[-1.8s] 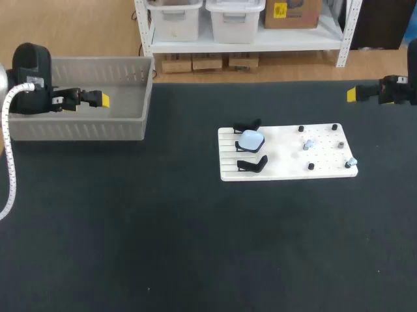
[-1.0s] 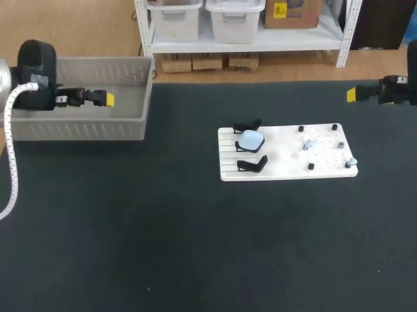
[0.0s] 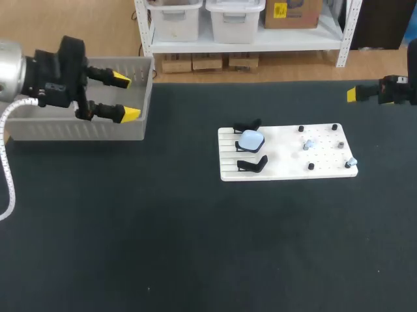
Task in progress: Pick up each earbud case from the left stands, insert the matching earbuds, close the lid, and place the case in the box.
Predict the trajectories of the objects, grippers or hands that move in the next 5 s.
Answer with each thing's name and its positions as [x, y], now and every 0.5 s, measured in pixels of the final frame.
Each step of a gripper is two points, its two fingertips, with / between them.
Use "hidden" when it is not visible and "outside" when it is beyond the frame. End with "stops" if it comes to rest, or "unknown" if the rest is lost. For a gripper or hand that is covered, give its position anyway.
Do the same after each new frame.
robot's left gripper: [128, 84]/[137, 112] [144, 85]/[140, 114] [154, 94]/[148, 120] [185, 109]/[181, 134] [209, 116]/[207, 141] [221, 126]/[221, 151] [227, 128]/[228, 152] [232, 128]/[232, 149] [237, 129]/[236, 146] [242, 132]/[241, 148] [245, 134]/[244, 146]

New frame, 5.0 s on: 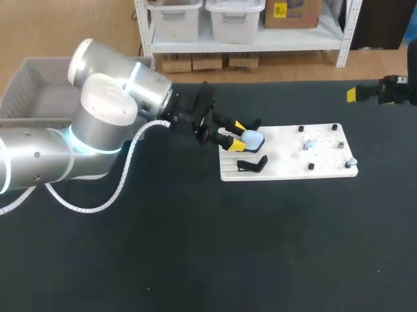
light blue earbud case: [251, 140] [251, 140] [251, 140] [251, 140] [252, 134] [250, 116] [251, 116] [253, 120] [255, 124] [246, 120] [250, 120]
robot's left gripper: [245, 134]/[244, 146] [247, 135]/[246, 147] [250, 137]/[249, 148] [250, 139]/[249, 146] [250, 136]/[250, 143] [248, 113]/[247, 121] [253, 116]/[252, 124] [256, 122]/[256, 130] [256, 123]/[256, 131] [244, 119]/[244, 127] [251, 118]/[251, 126]
robot's right gripper: [349, 98]/[379, 100] [349, 98]/[379, 100] [349, 98]/[379, 100] [349, 98]/[379, 100] [349, 98]/[379, 100] [349, 98]/[379, 100] [349, 98]/[379, 100] [349, 98]/[379, 100] [343, 96]/[372, 96] [315, 116]/[344, 112] [303, 132]/[331, 121]

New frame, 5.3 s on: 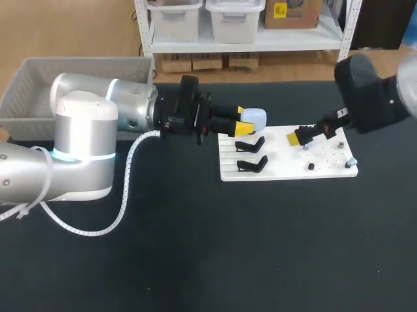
robot's right gripper: [292, 140]/[319, 127] [268, 135]/[296, 123] [255, 131]/[285, 121] [255, 127]/[284, 119] [256, 122]/[286, 115] [267, 106]/[298, 96] [315, 139]/[349, 126] [342, 160]/[376, 144] [350, 163]/[367, 152] [348, 163]/[361, 154] [350, 166]/[363, 158]

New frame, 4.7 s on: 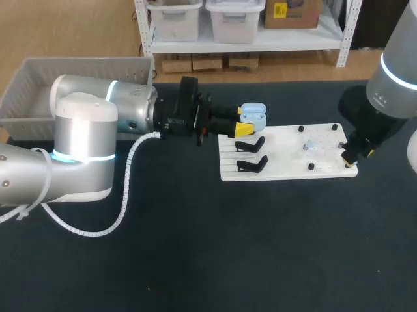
light blue earbud: [352, 162] hidden hidden hidden [352, 162] hidden [327, 148] [319, 138] [310, 129] [294, 118] [291, 115]
robot's right gripper: [349, 164]/[363, 155] [350, 167]/[362, 159] [349, 166]/[360, 159] [350, 166]/[358, 161] [349, 164]/[354, 160] [344, 156]/[350, 152] [318, 151]/[327, 150] [314, 150]/[322, 149] [308, 135]/[316, 136] [288, 116]/[297, 119] [288, 116]/[296, 118]

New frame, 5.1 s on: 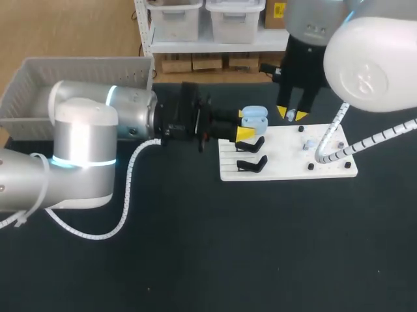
light blue earbud case: [255, 121] [259, 127] [261, 131] stops
light blue earbud: [291, 115] [285, 117] [271, 126] [266, 128] [263, 131] [265, 131] [267, 131] [267, 133] stops
robot's left gripper: [254, 121]/[254, 130] [259, 128]/[258, 136] [261, 132]/[261, 141] stops
robot's right gripper: [288, 116]/[296, 118] [283, 117]/[292, 120] [269, 129]/[277, 132] [264, 129]/[272, 132] [262, 130]/[270, 134] [263, 129]/[270, 133] [264, 129]/[272, 132] [266, 130]/[273, 133] [254, 122]/[284, 134] [298, 124]/[322, 130] [317, 129]/[339, 137]

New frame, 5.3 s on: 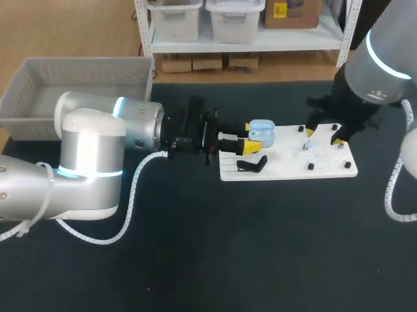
light blue earbud: [308, 144] [308, 144] [308, 144] [308, 144] [308, 144] [308, 144] [310, 138] [303, 129] [283, 126] [257, 126] [257, 127]
robot's right gripper: [311, 134]/[332, 142] [307, 141]/[325, 146] [305, 141]/[321, 145] [306, 142]/[318, 146] [306, 144]/[316, 147] [306, 144]/[313, 146] [307, 138]/[313, 140] [304, 128]/[312, 130] [280, 125]/[289, 126] [252, 125]/[261, 125] [253, 126]/[261, 125]

